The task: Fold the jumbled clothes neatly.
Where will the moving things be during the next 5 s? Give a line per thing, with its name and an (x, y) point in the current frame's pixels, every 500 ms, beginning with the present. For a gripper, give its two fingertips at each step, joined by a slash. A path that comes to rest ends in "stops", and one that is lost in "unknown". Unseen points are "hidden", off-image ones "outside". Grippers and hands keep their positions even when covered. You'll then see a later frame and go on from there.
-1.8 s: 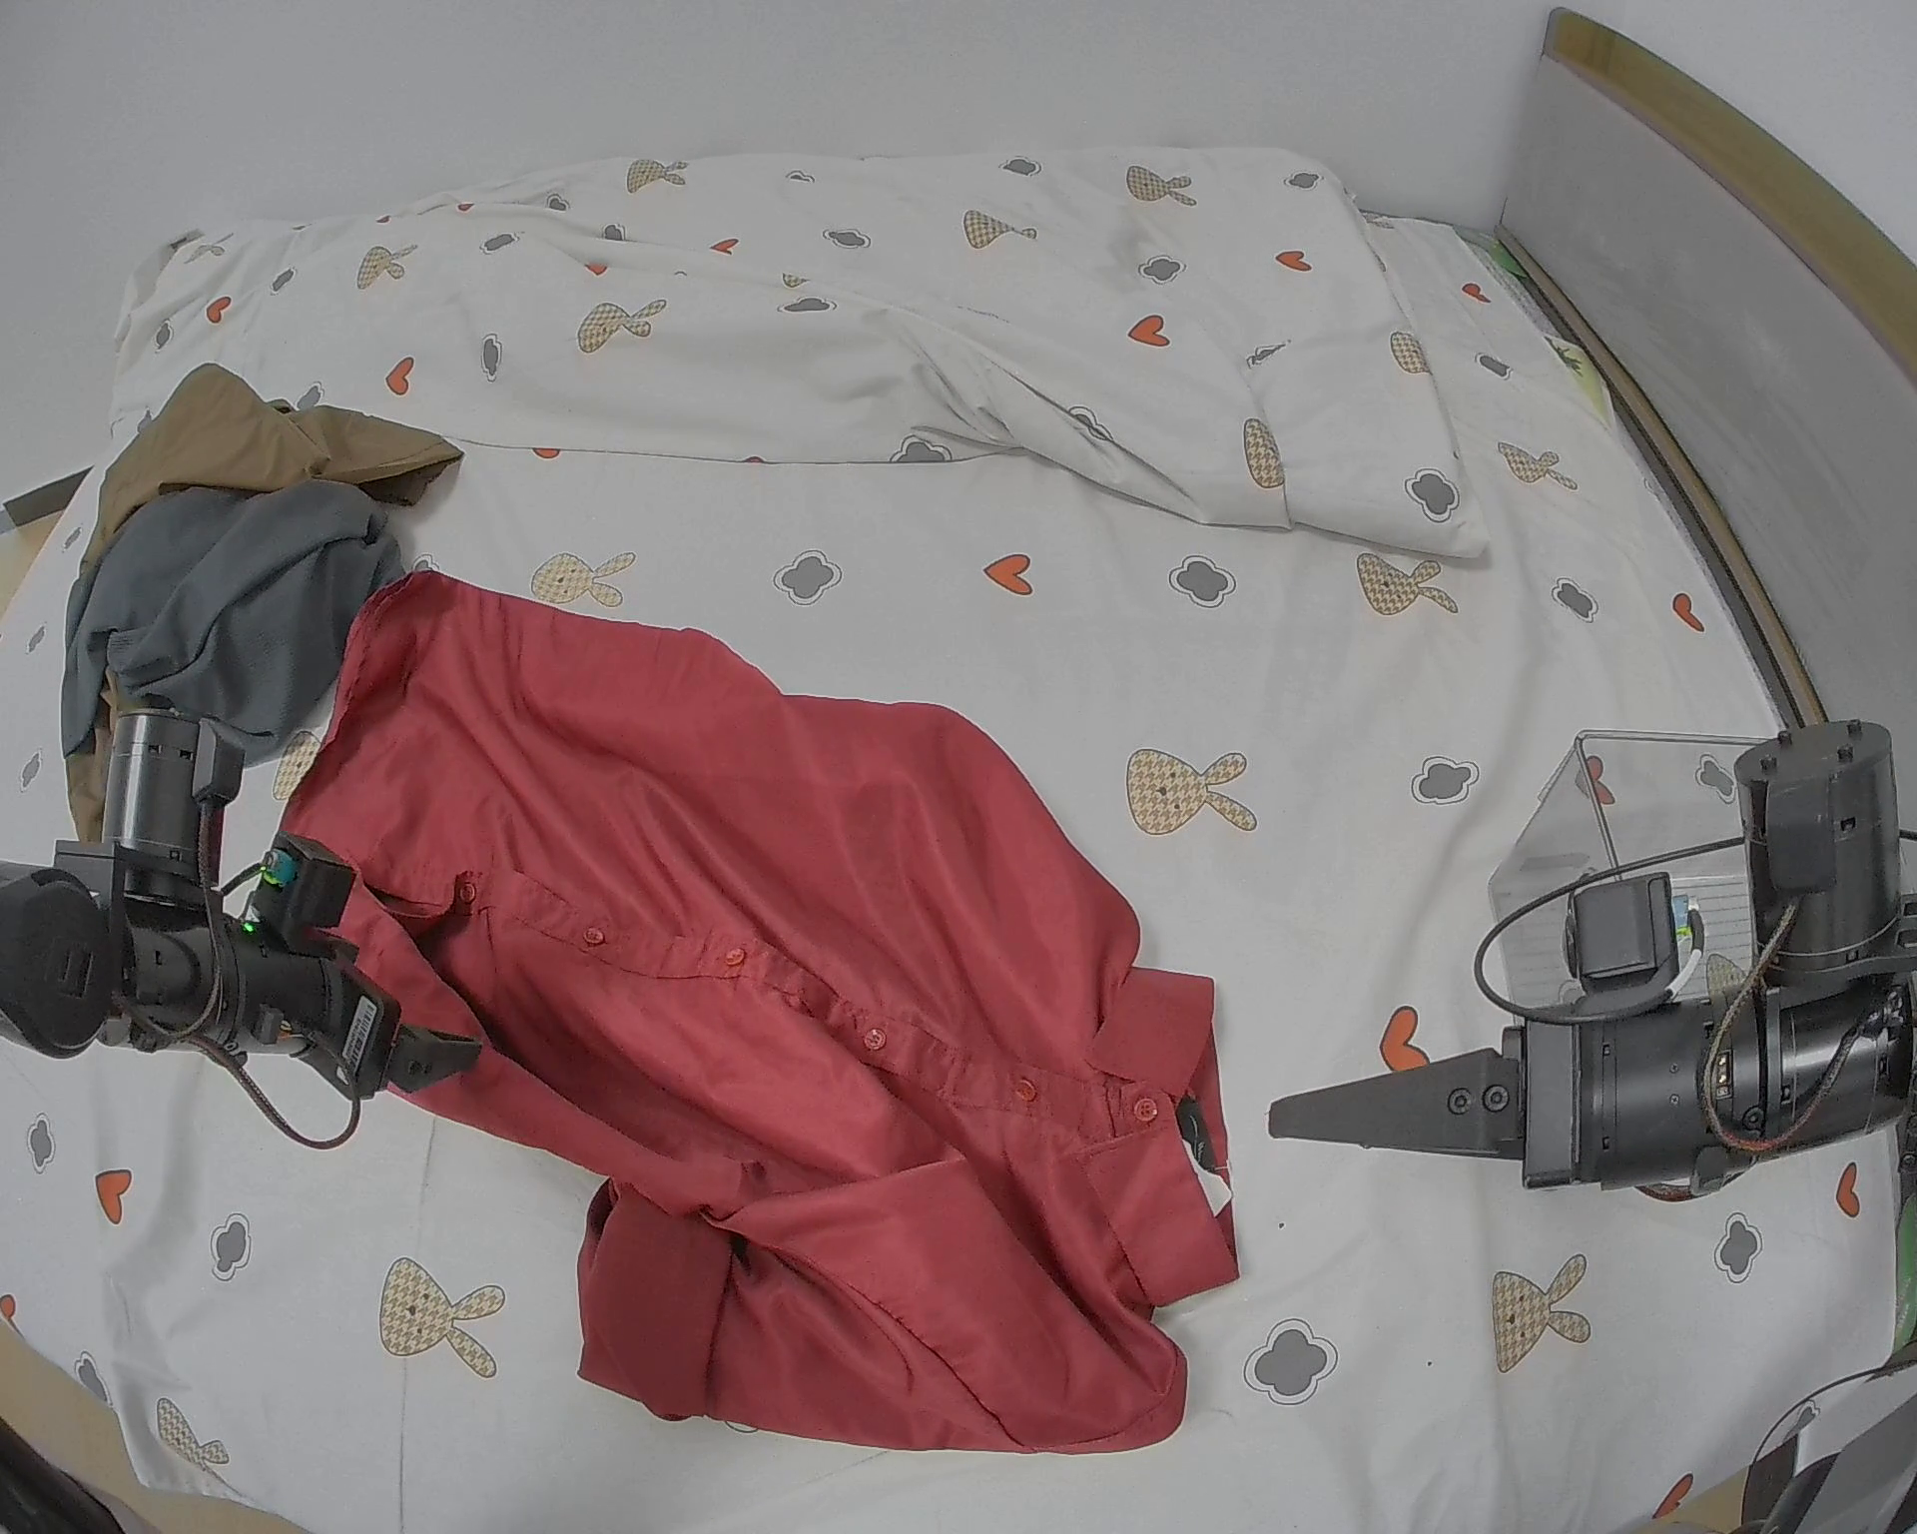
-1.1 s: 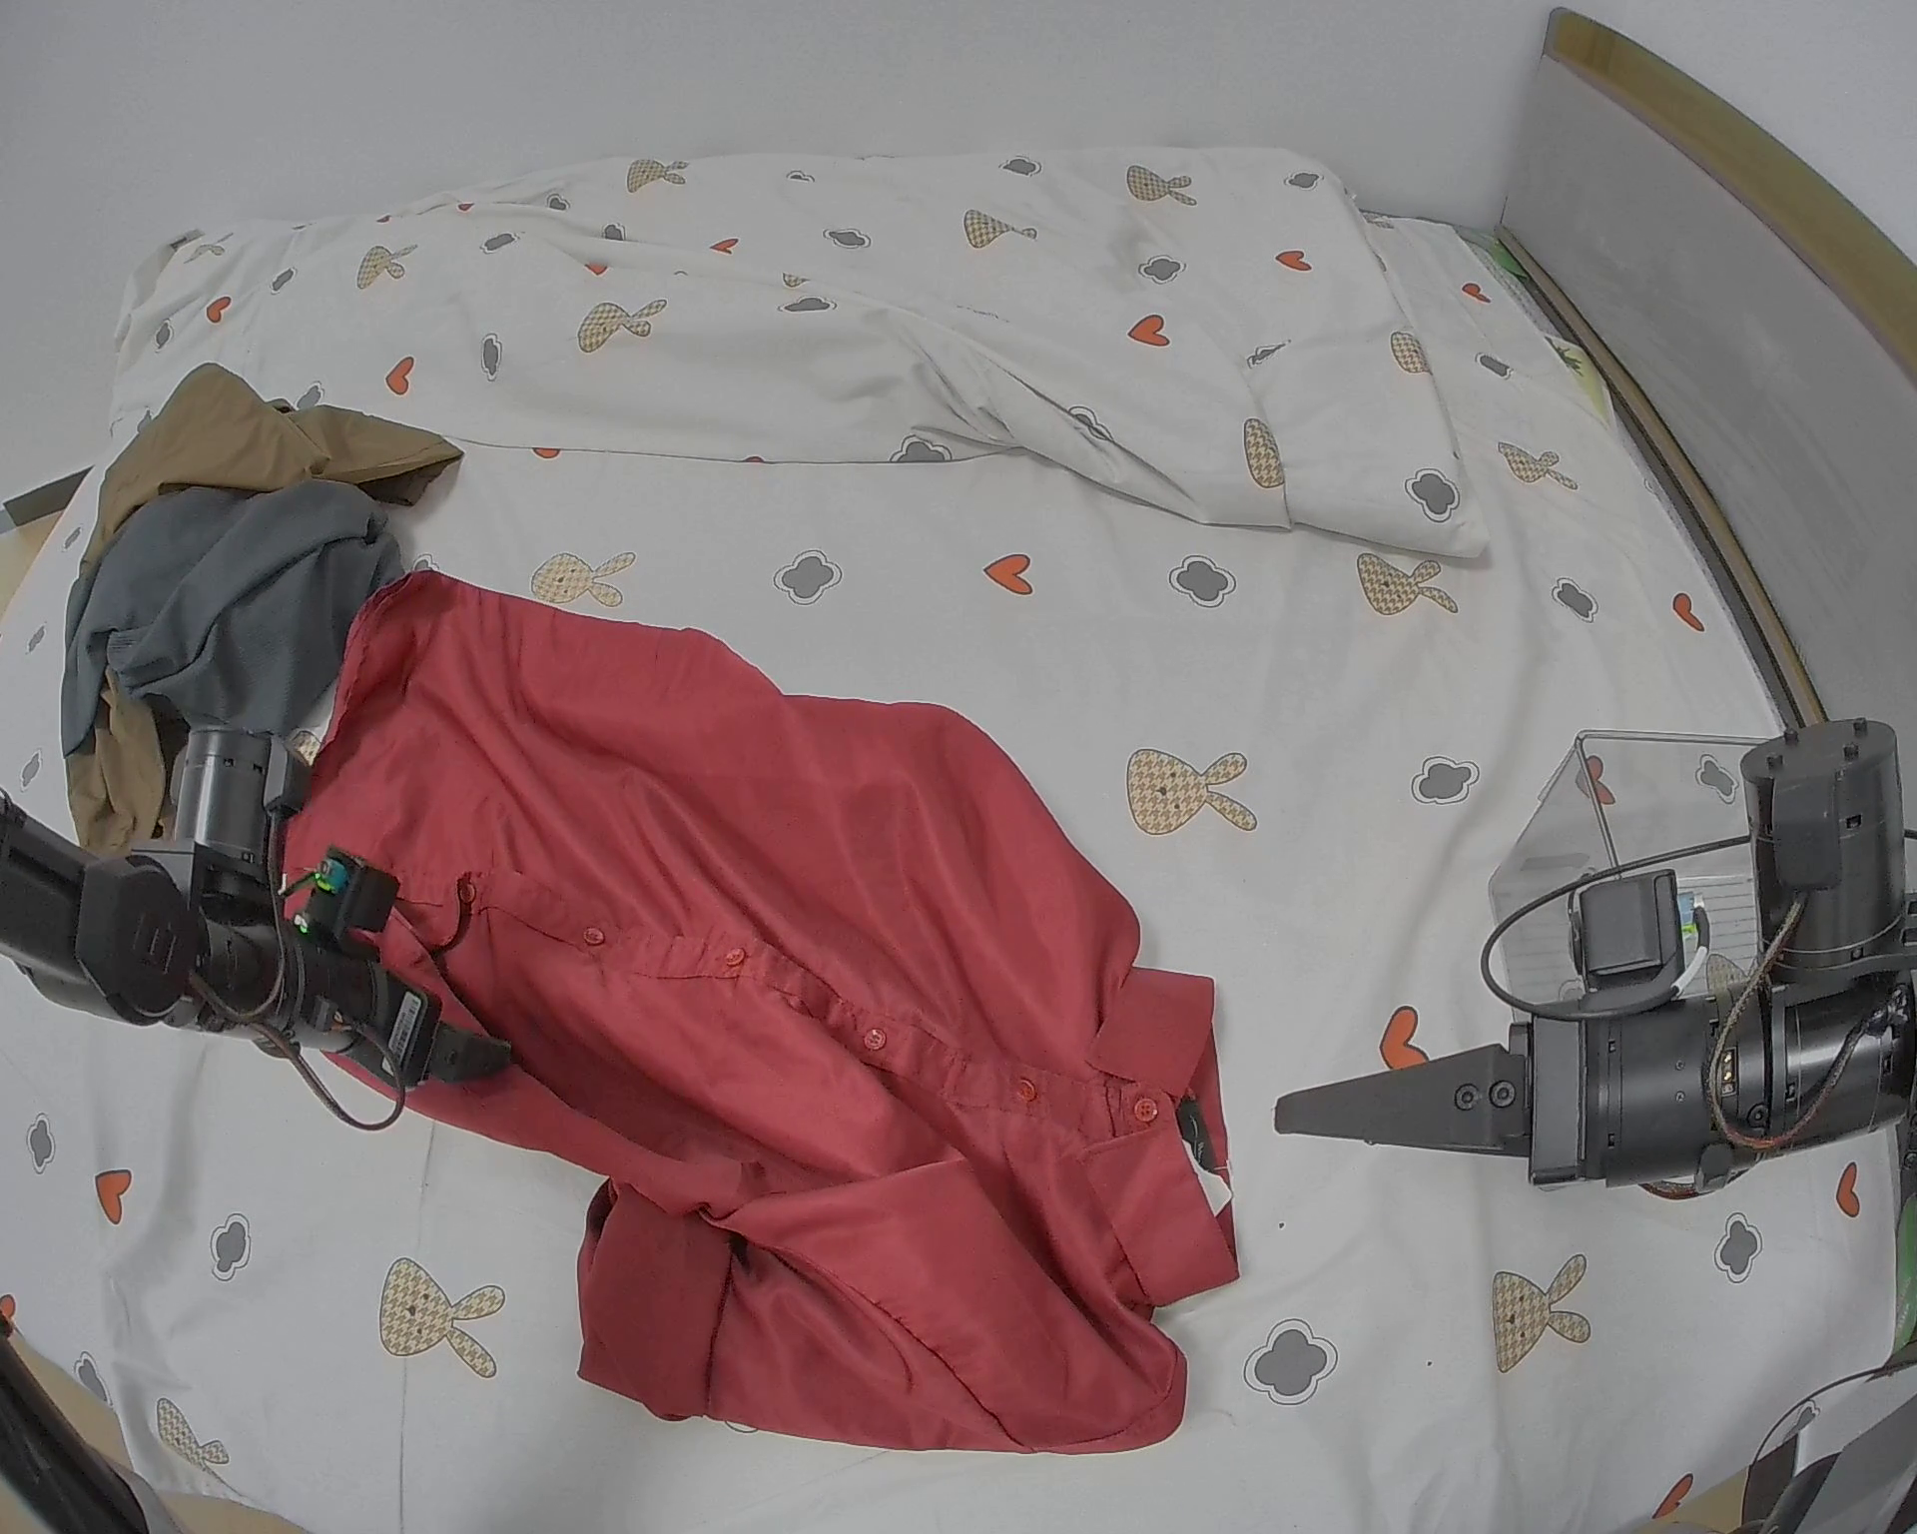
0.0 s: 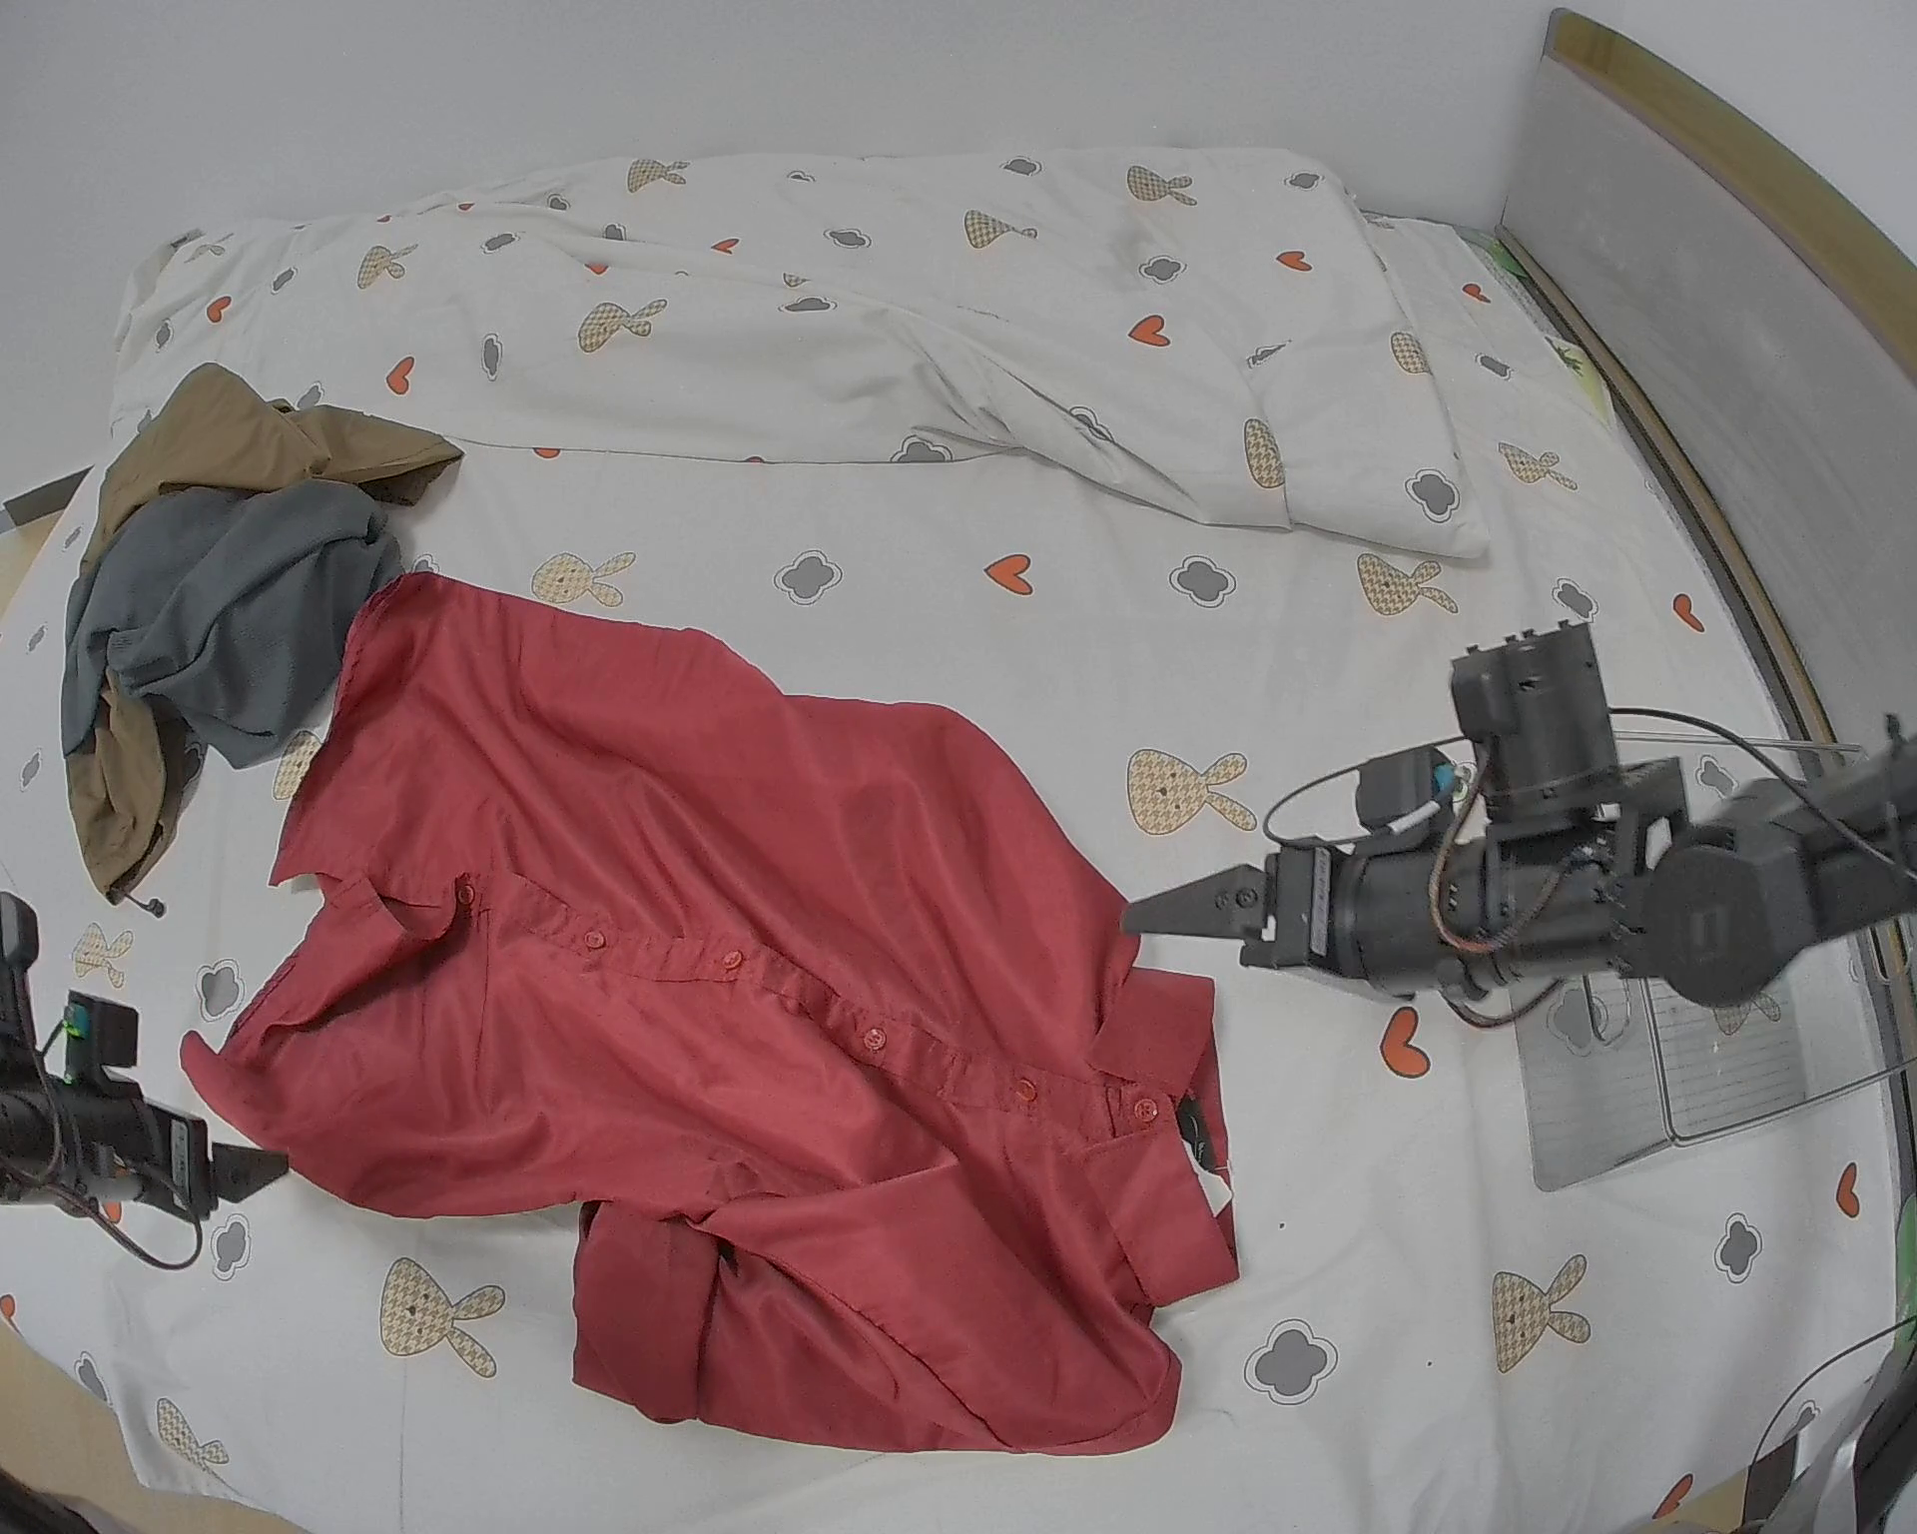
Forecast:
red button-up shirt: (749, 1025) (749, 1025) (749, 1025) (749, 1025) (752, 1020) (769, 996) (768, 999) (767, 1003) (767, 1004) (767, 1004) (812, 1005)
robot's left gripper: (173, 1106)/(287, 1147) (104, 875)/(205, 884) (97, 861)/(198, 874) (100, 866)/(201, 882) (100, 867)/(202, 884) (101, 868)/(202, 884) (101, 869)/(202, 886) (106, 875)/(208, 892) (107, 876)/(210, 895) (163, 934)/(267, 968) (208, 964)/(313, 1007)
robot's right gripper: (1128, 913)/(1247, 954) (1072, 870)/(1175, 877) (1022, 882)/(1114, 881) (1011, 908)/(1103, 907) (1024, 918)/(1033, 918) (1108, 791)/(1117, 791) (1045, 874)/(1073, 865) (993, 847)/(1151, 810) (878, 1087)/(1063, 990) (736, 1436)/(912, 1298) (753, 1387)/(936, 1257)

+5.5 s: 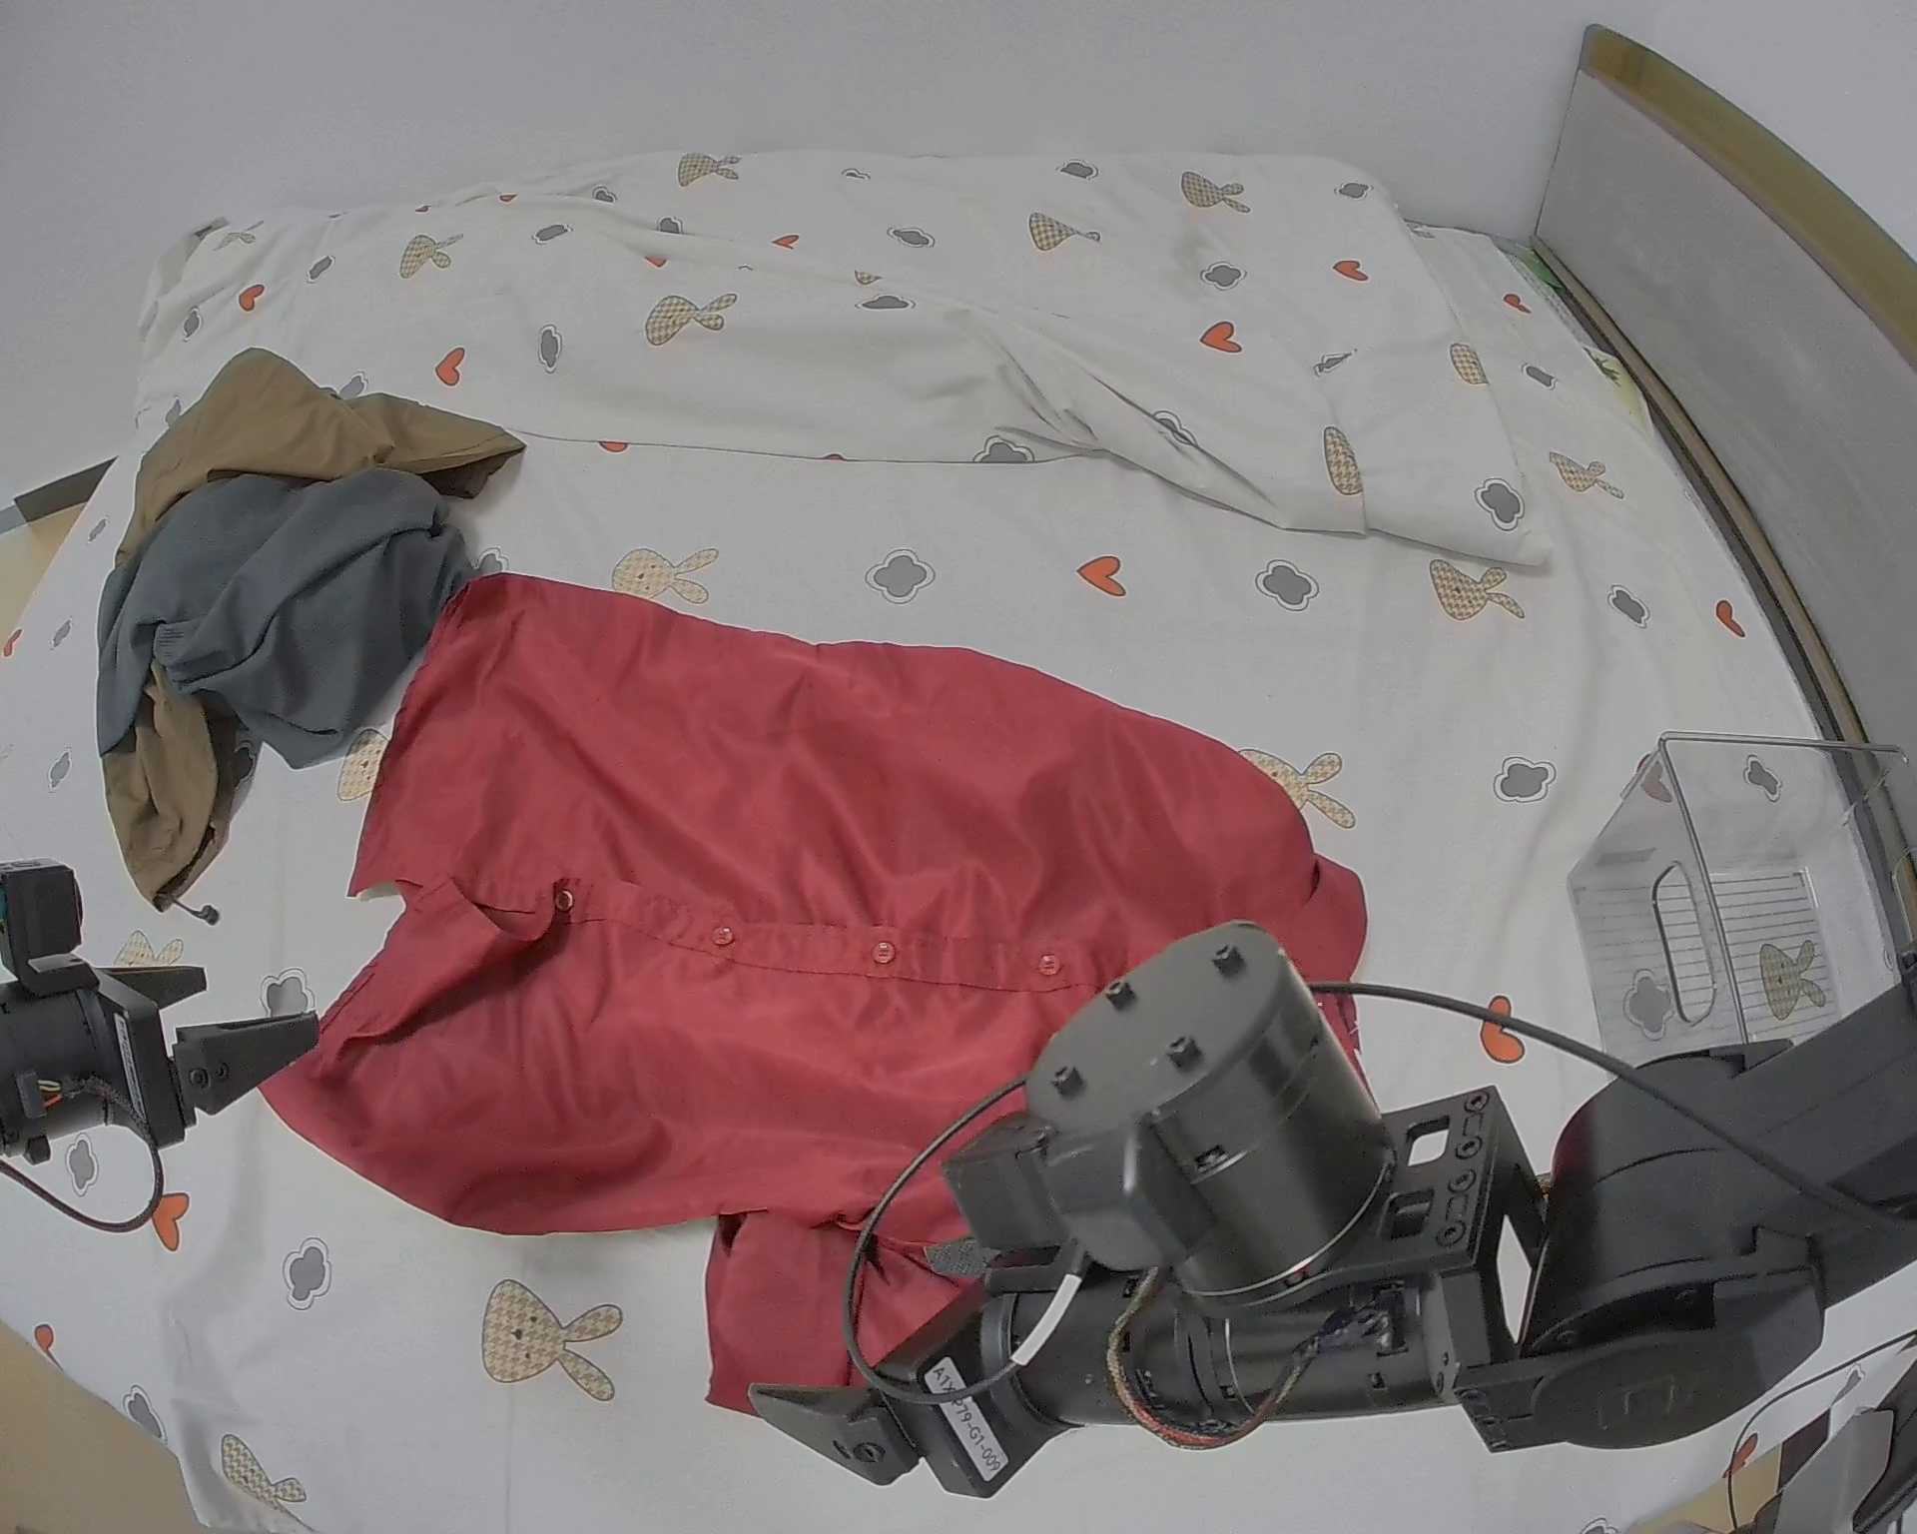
red button-up shirt: (869, 1007) (964, 1006) (964, 977) (964, 977) (964, 977) (961, 987) (956, 1003) stops
robot's left gripper: (209, 968)/(315, 1011) (211, 974)/(318, 1021) (213, 966)/(321, 1017) (219, 970)/(328, 1026) (222, 971)/(331, 1026) (219, 966)/(328, 1020) (209, 964)/(322, 1016) (236, 986)/(344, 1035) (336, 1039)/(442, 1076) (437, 903)/(544, 944) (492, 886)/(592, 923)
robot's right gripper: (754, 1388)/(938, 1257) (843, 1366)/(1033, 1241) (824, 1378)/(1021, 1278) (831, 1291)/(1021, 1216) (918, 1267)/(935, 1262) (1002, 1462)/(1018, 1449) (1008, 1532)/(1069, 1473) (1080, 1453)/(1227, 1324) (1349, 1211)/(1435, 1169) (1448, 1132)/(1514, 1105) (1453, 1151)/(1517, 1118)

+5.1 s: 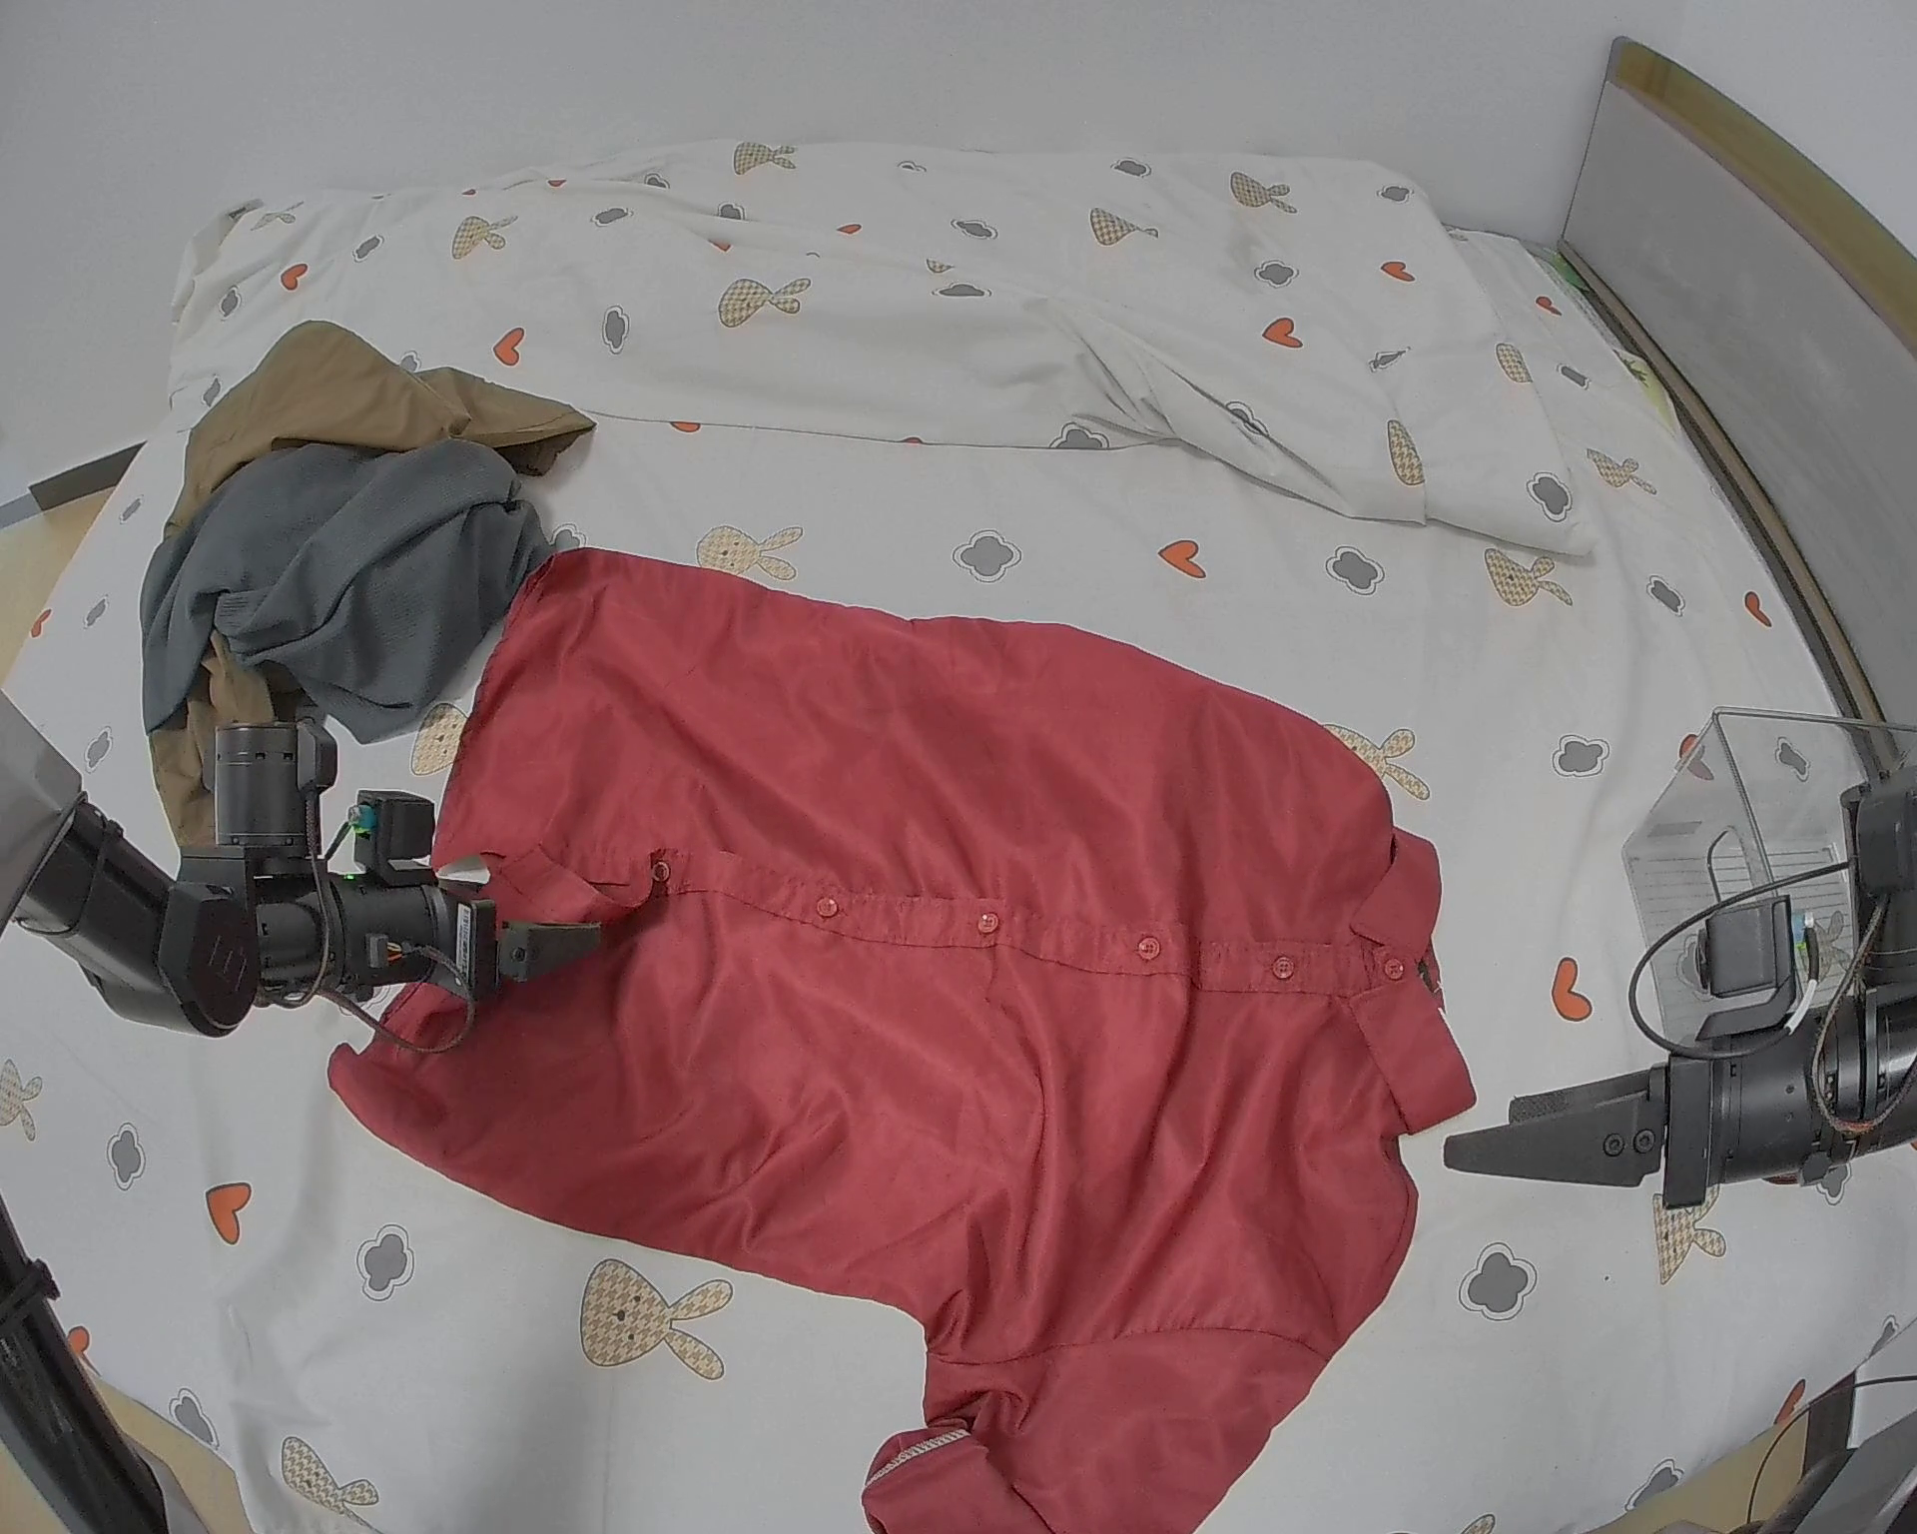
robot's left gripper: (497, 887)/(596, 924) (476, 875)/(480, 876) (431, 879)/(436, 880) (308, 846)/(416, 868) (301, 936)/(392, 952) (290, 1013)/(365, 1032) (293, 1031)/(367, 1051) (301, 1041)/(376, 1066) (329, 1052)/(404, 1080) (379, 1080)/(381, 1081) (349, 1048)/(352, 1049)
robot's right gripper: (1453, 1153)/(1516, 1119) (1452, 1163)/(1513, 1127) (1449, 1174)/(1509, 1136) (1449, 1175)/(1510, 1137) (1450, 1193)/(1515, 1162) (1401, 1246)/(1476, 1226) (1327, 1277)/(1411, 1264) (1281, 1299)/(1367, 1280) (1277, 1312)/(1328, 1299) (1313, 1322)/(1318, 1320) (1316, 1322)/(1321, 1321)

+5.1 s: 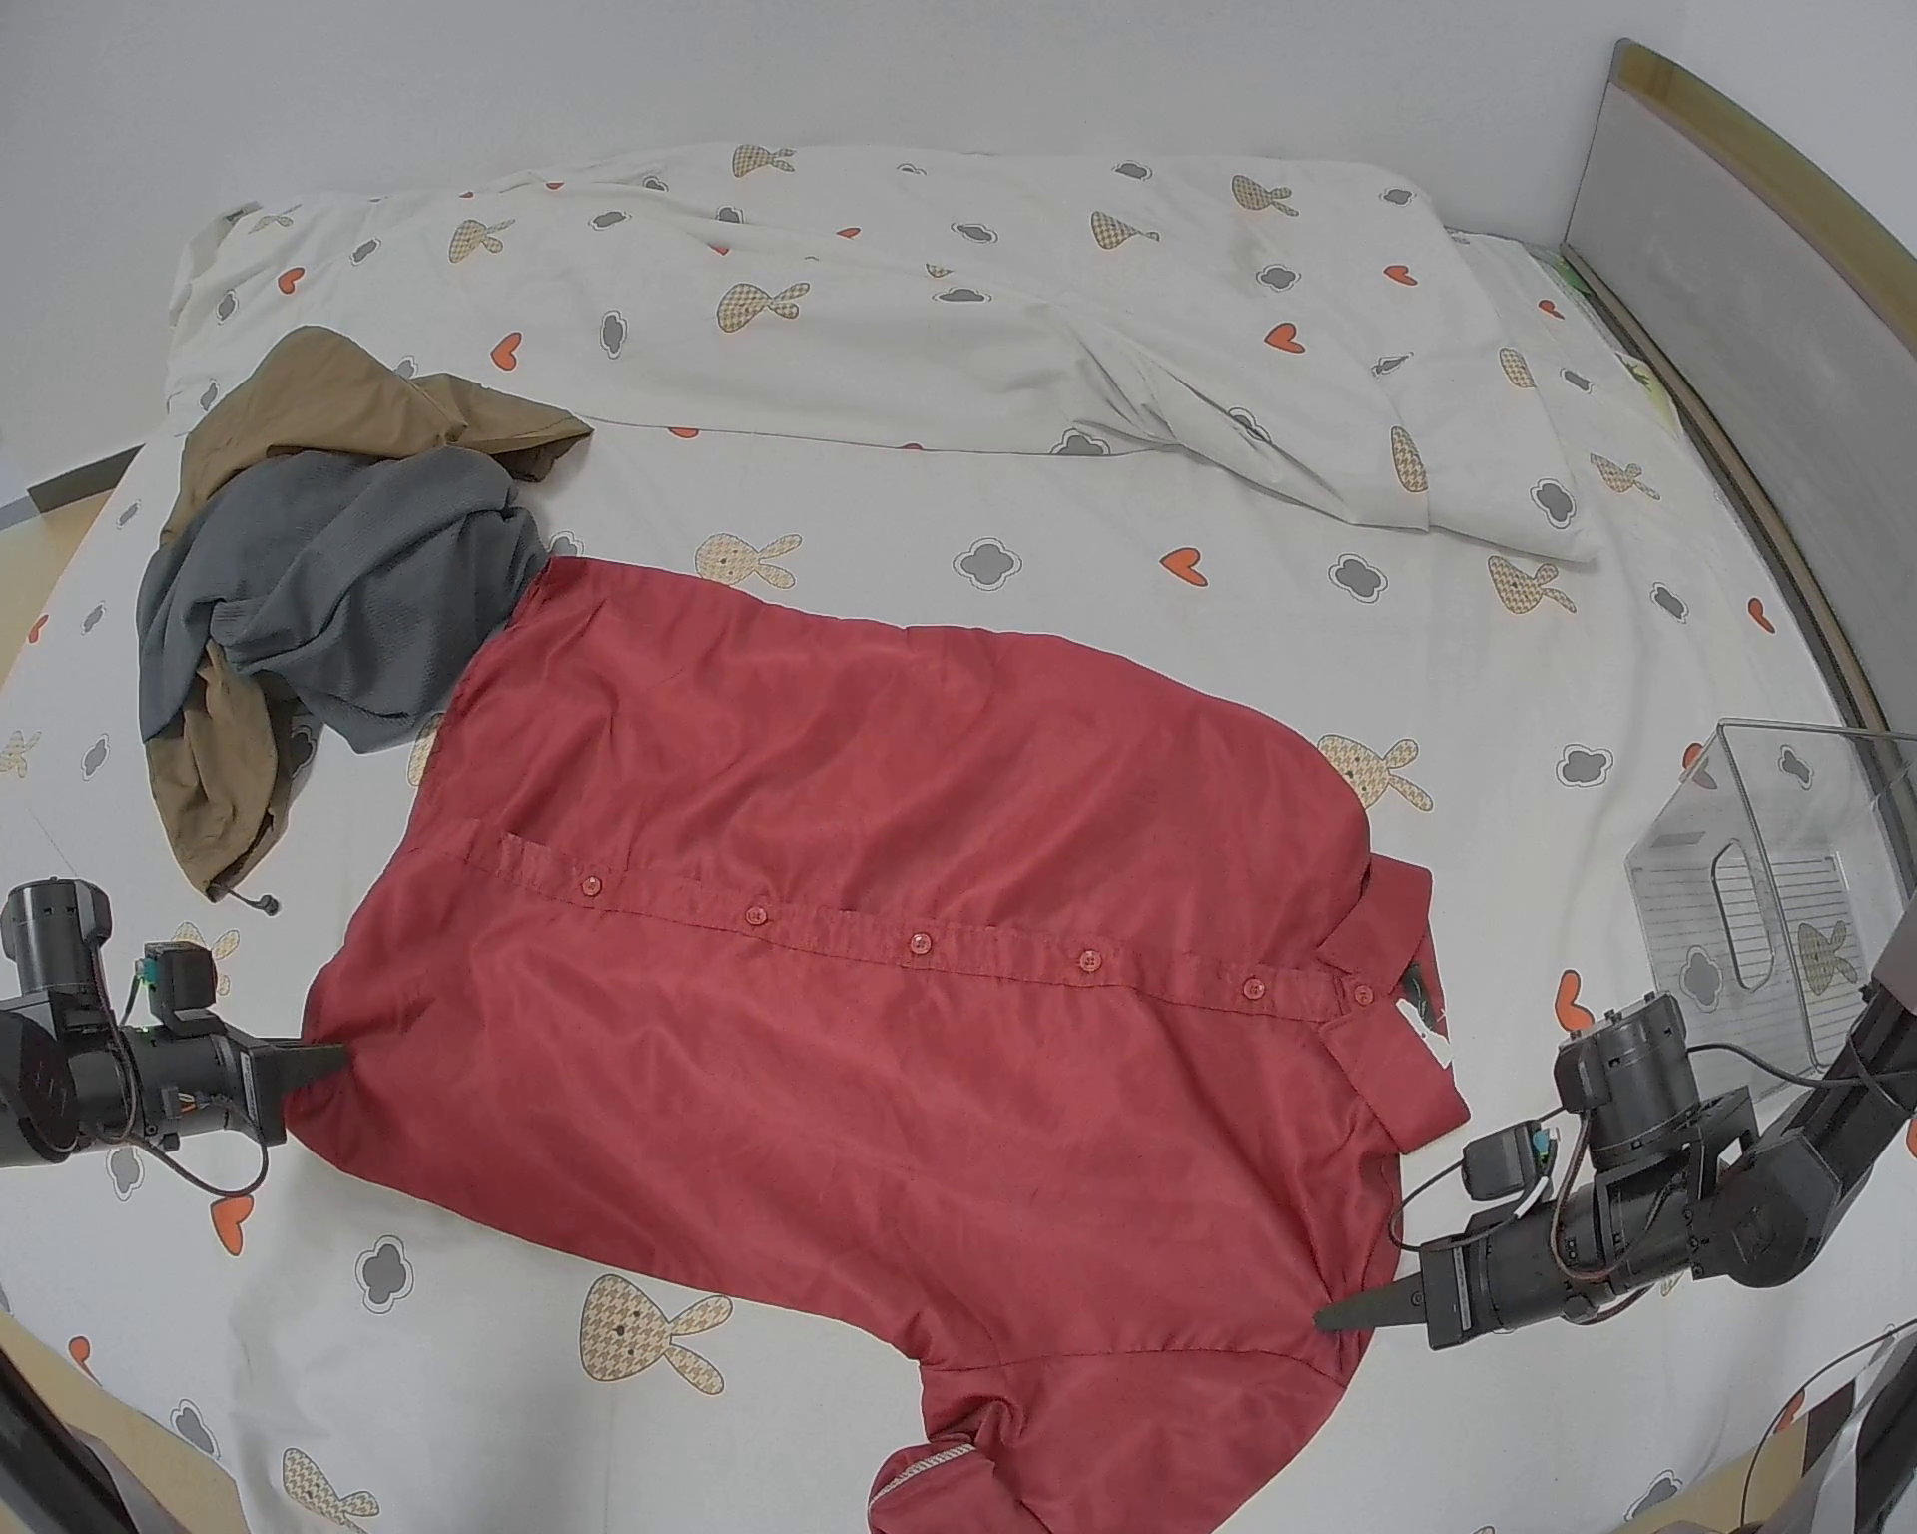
red button-up shirt: (923, 1025) (926, 1035) (922, 1045) (916, 1049) (914, 1051) (914, 1052) (914, 1052) (914, 1052) (899, 1054) (890, 1063) (882, 1073)
robot's left gripper: (345, 1042)/(348, 1043) (340, 1085)/(343, 1086) (318, 1132)/(321, 1133) (309, 1155)/(320, 1159) (227, 1042)/(314, 1063) (219, 870)/(292, 819) (214, 801)/(290, 755) (224, 795)/(300, 759) (240, 811)/(316, 779) stops
robot's right gripper: (1318, 1318)/(1324, 1317) (1368, 1324)/(1373, 1323) (1375, 1345)/(1380, 1343) (1374, 1362)/(1387, 1358) (1403, 1233)/(1483, 1236) (1453, 957)/(1524, 987) (1410, 876)/(1482, 917) (1294, 799)/(1370, 829) (1122, 924)/(1207, 942) (1006, 1219)/(1104, 1188) (1086, 933)/(1179, 947)

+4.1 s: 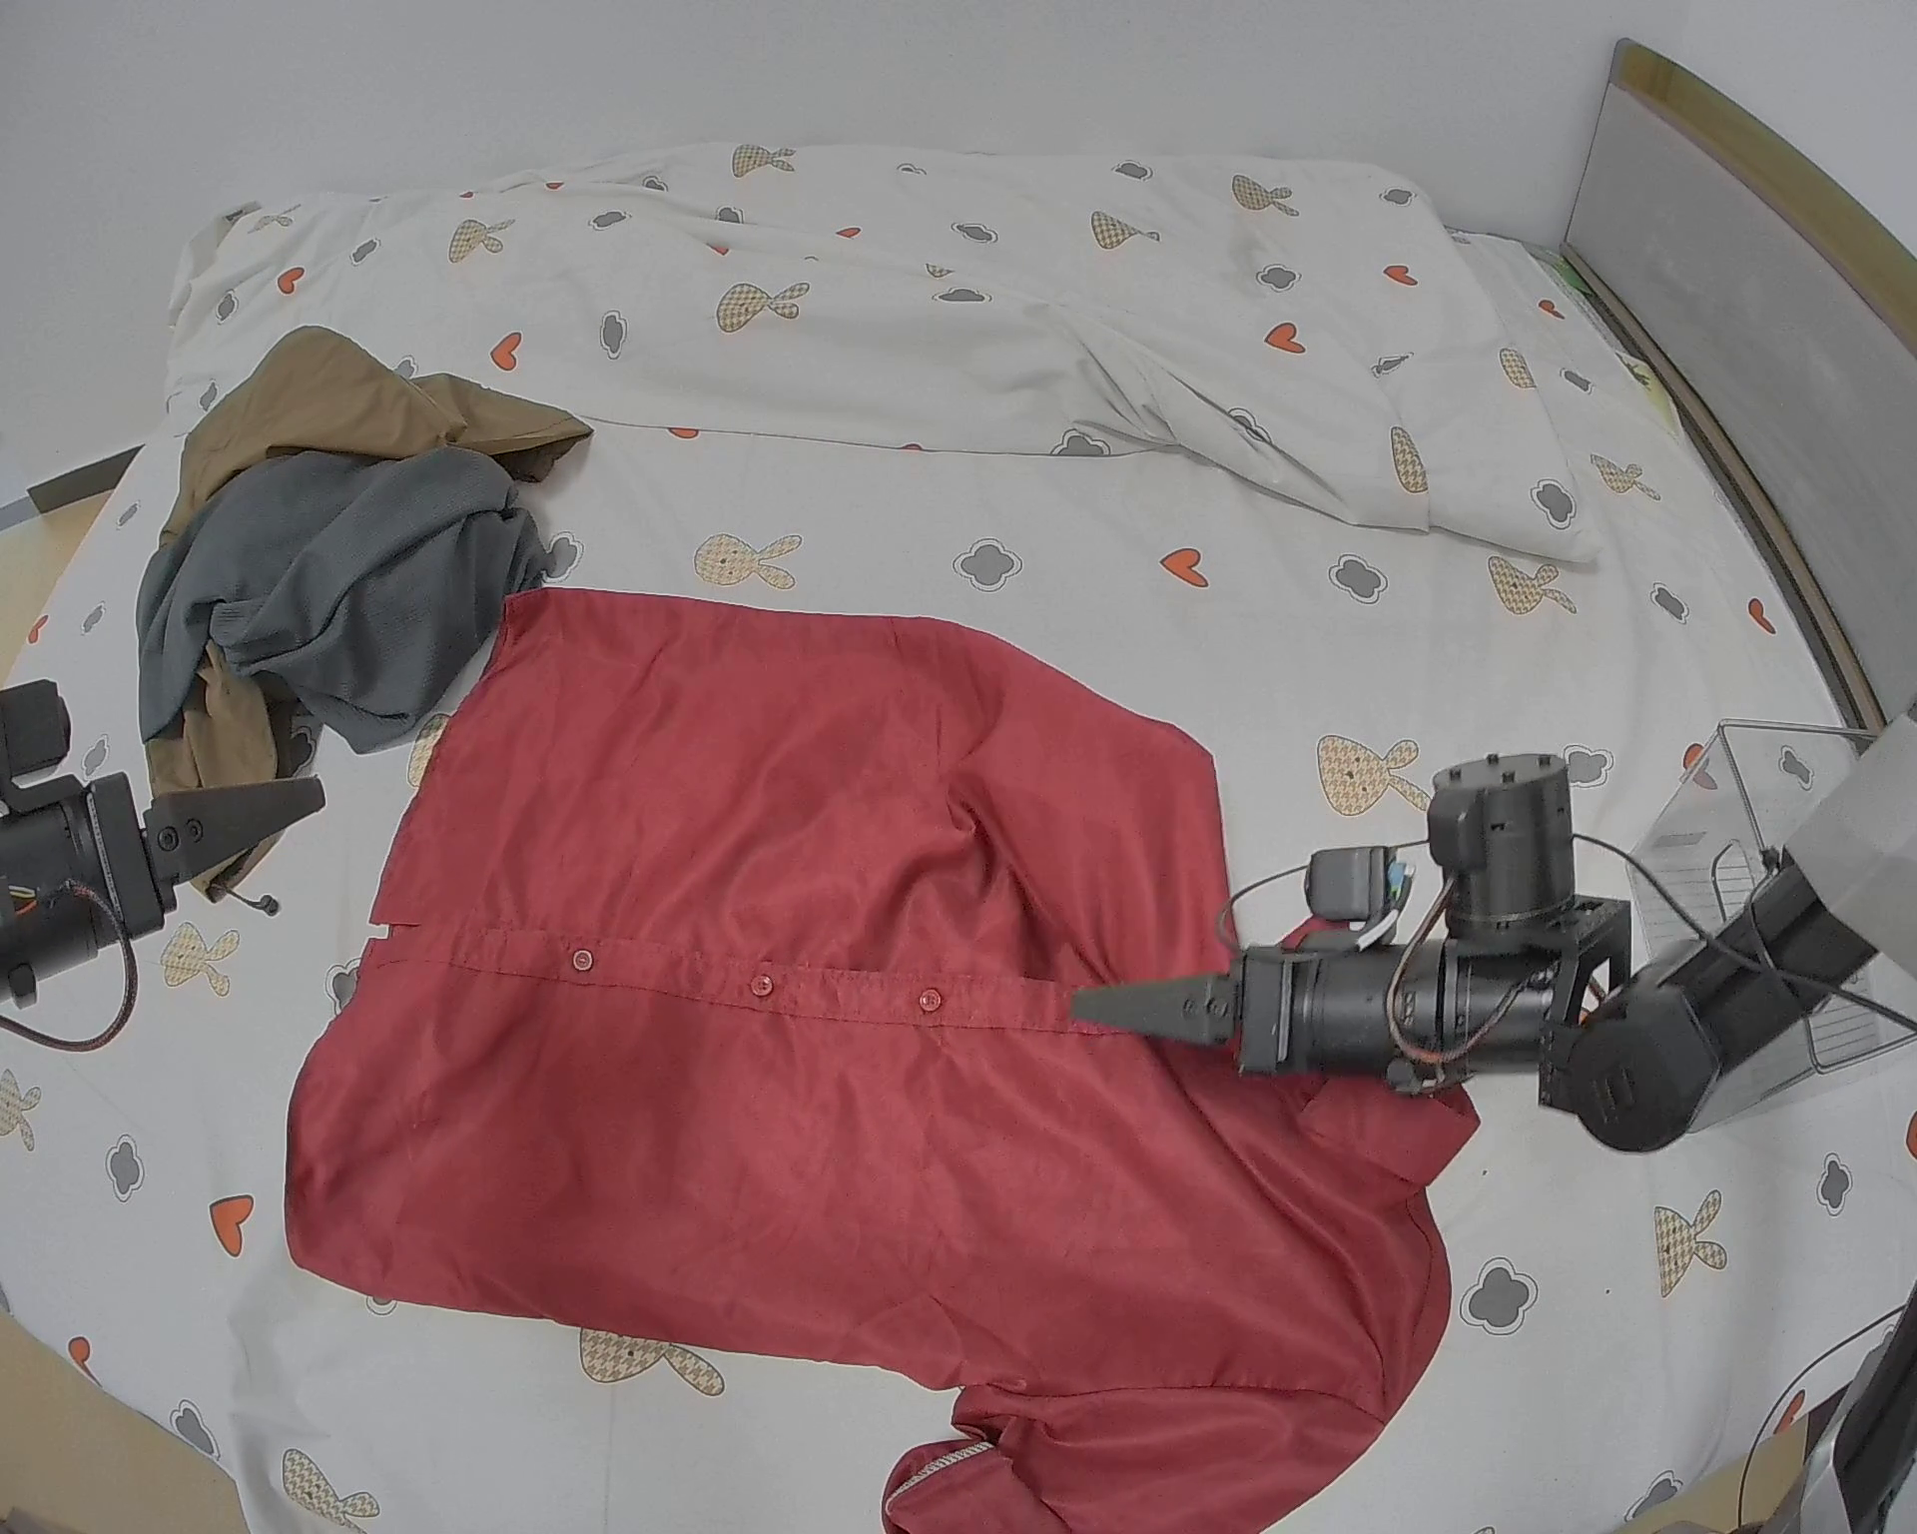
robot's right gripper: (1078, 997)/(1168, 1004) (1029, 1166)/(1126, 1147) (1087, 912)/(1179, 928) (1071, 820)/(1153, 892) (1055, 779)/(1126, 872) (1072, 766)/(1119, 836) (1134, 712)/(1137, 717) (1195, 709)/(1199, 713) (1198, 710)/(1203, 714) (1202, 729)/(1211, 735) (1221, 685)/(1308, 743)

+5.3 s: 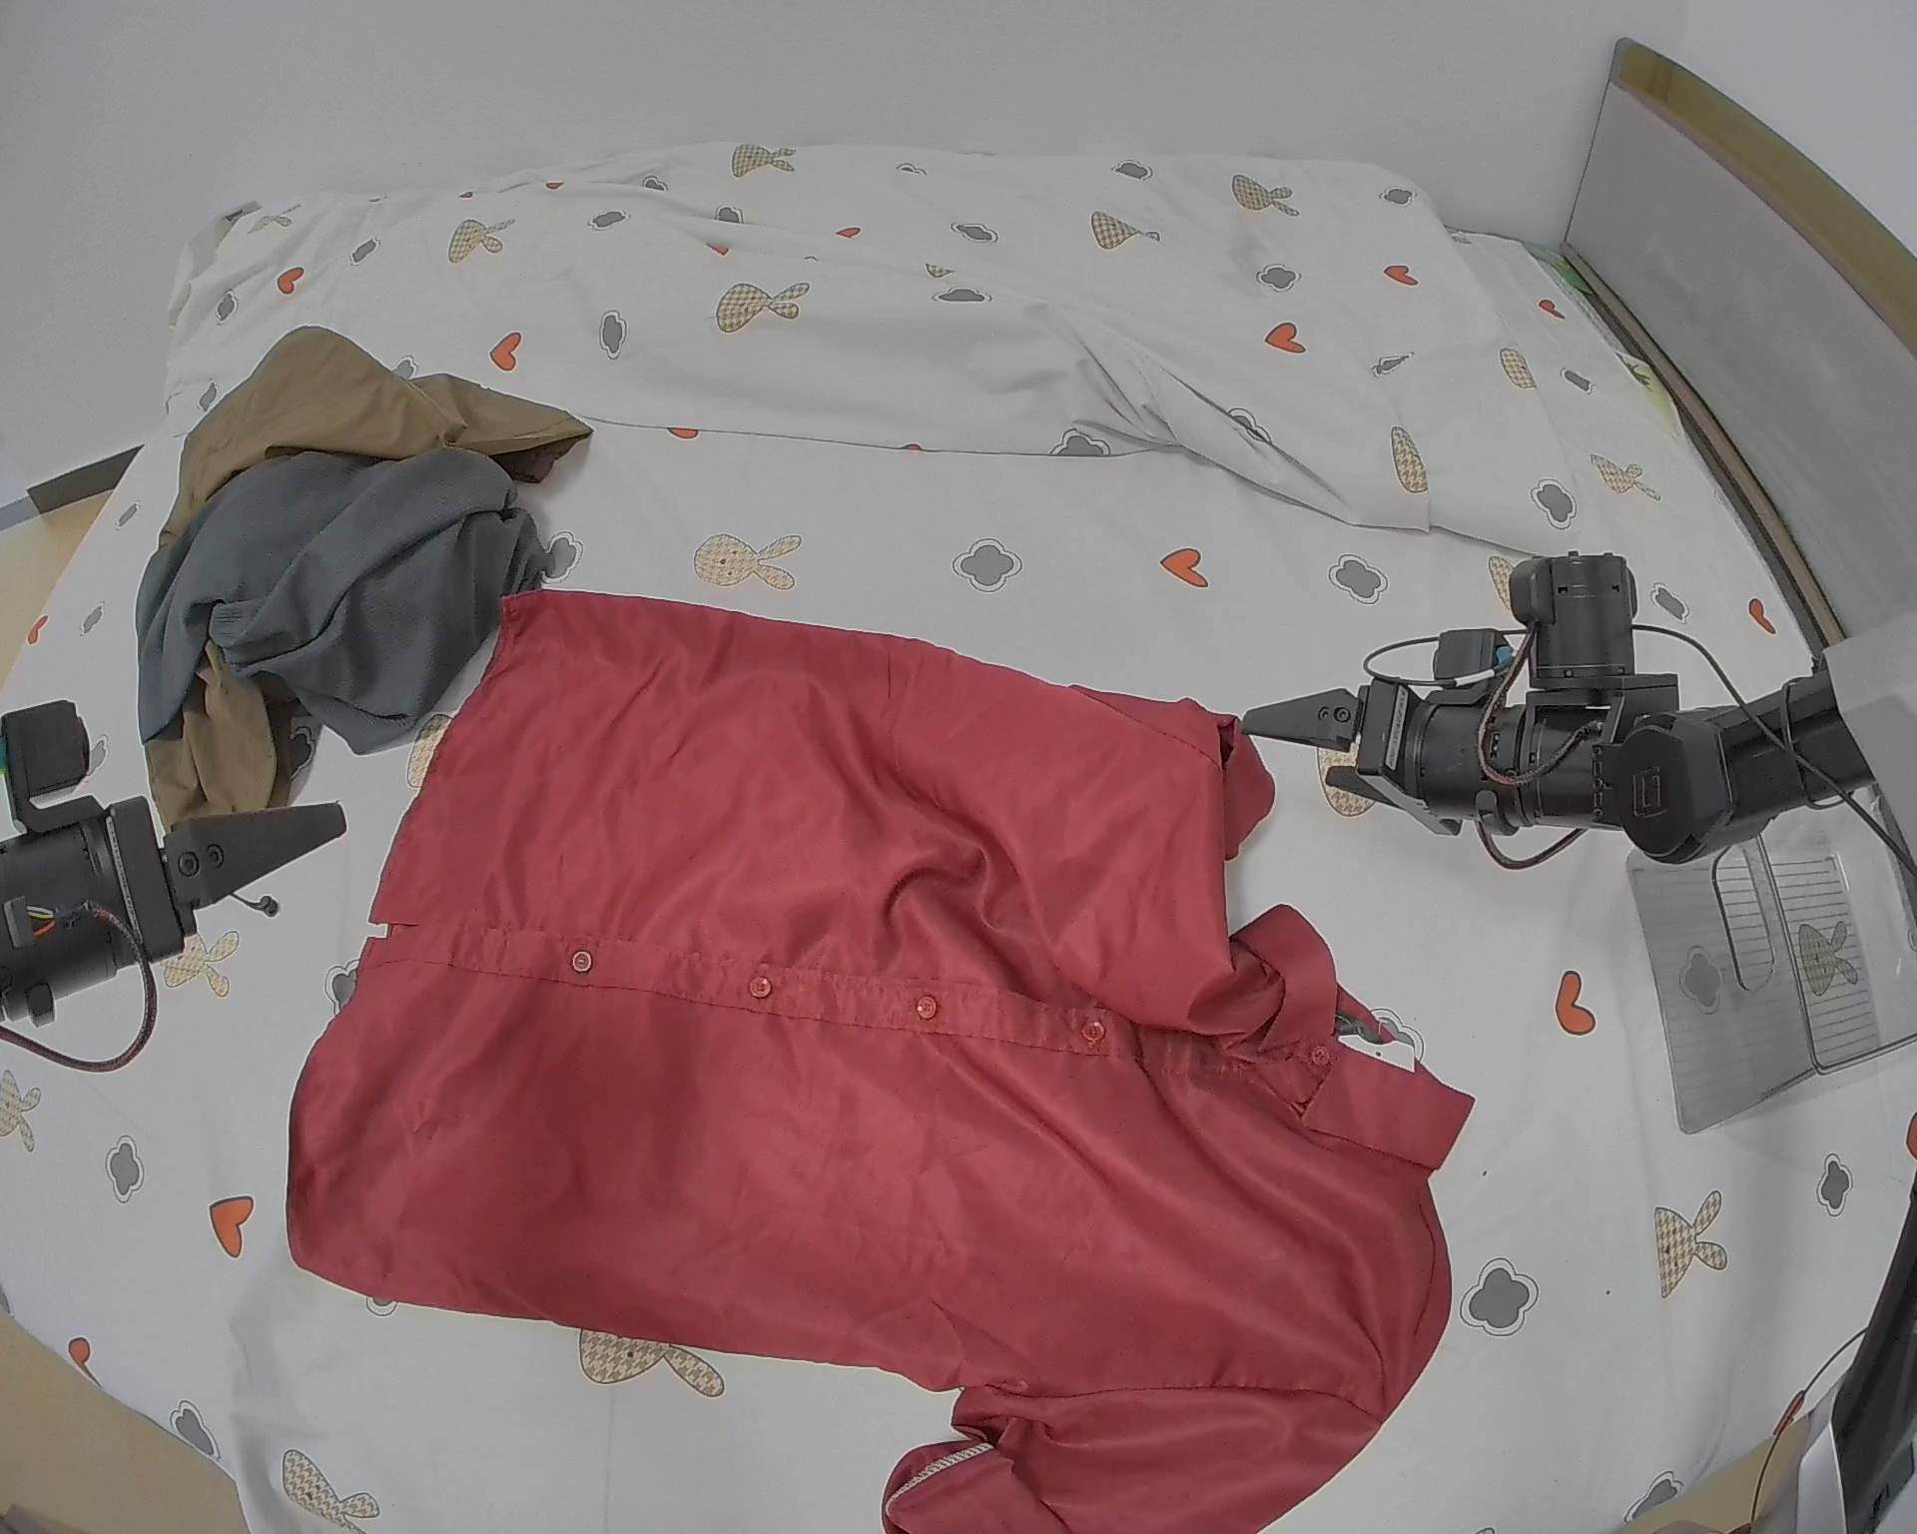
robot's right gripper: (1247, 723)/(1331, 780) (1207, 733)/(1293, 787) (1224, 763)/(1233, 768) (1282, 667)/(1295, 669) (1245, 614)/(1261, 613) (1167, 541)/(1320, 555) (1132, 619)/(1256, 689) (1146, 598)/(1257, 683) (1118, 634)/(1231, 715) (1113, 634)/(1177, 687) (947, 753)/(955, 758)

